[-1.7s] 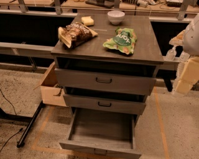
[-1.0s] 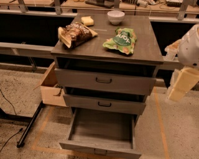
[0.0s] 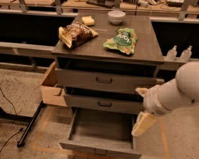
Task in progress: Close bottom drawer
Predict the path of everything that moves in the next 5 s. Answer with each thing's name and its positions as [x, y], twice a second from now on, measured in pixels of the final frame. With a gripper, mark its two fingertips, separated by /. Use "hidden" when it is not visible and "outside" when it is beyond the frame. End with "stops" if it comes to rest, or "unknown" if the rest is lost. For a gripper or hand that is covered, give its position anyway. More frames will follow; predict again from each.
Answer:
white robot gripper with yellow fingers: [136, 90]/[133, 134] [128, 96]/[127, 139] [120, 104]/[119, 135] [112, 113]/[111, 126] [106, 119]/[105, 125] [99, 123]/[99, 127] [95, 130]/[95, 132] [93, 135]/[92, 138] [92, 139]/[92, 141] [88, 144]/[88, 147] [84, 147]/[84, 149]

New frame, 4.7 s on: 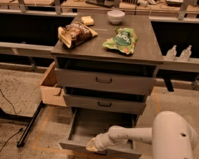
gray wooden drawer with black handle: [102, 132] [102, 132] [102, 132] [102, 132] [102, 131] [102, 129] [102, 127] [103, 125] [103, 123] [103, 121] [103, 120]
white robot gripper with yellow fingers: [86, 146]/[86, 148] [83, 148]/[83, 150] [80, 149]/[80, 151] [78, 149]/[78, 151] [78, 148]/[78, 150] [79, 145]/[79, 148] [82, 143]/[81, 145] [85, 140]/[84, 142] [87, 136]/[87, 139] [89, 133]/[88, 136] [88, 133]/[88, 135]

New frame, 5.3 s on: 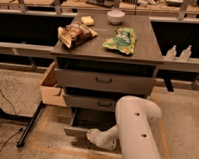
gray wooden drawer with black handle: [103, 120] [103, 120] [103, 120] [103, 120] [103, 119] [103, 116] [104, 114] [104, 111] [104, 110] [104, 109] [104, 108]
white robot gripper with yellow fingers: [88, 132]/[87, 135] [86, 134]/[85, 137] [85, 135]/[84, 138] [84, 135]/[83, 137] [84, 133]/[84, 135] [84, 128]/[83, 131] [84, 124]/[83, 126] [83, 120]/[83, 123] [83, 118]/[82, 120] [83, 116]/[82, 118] [82, 117]/[82, 119]

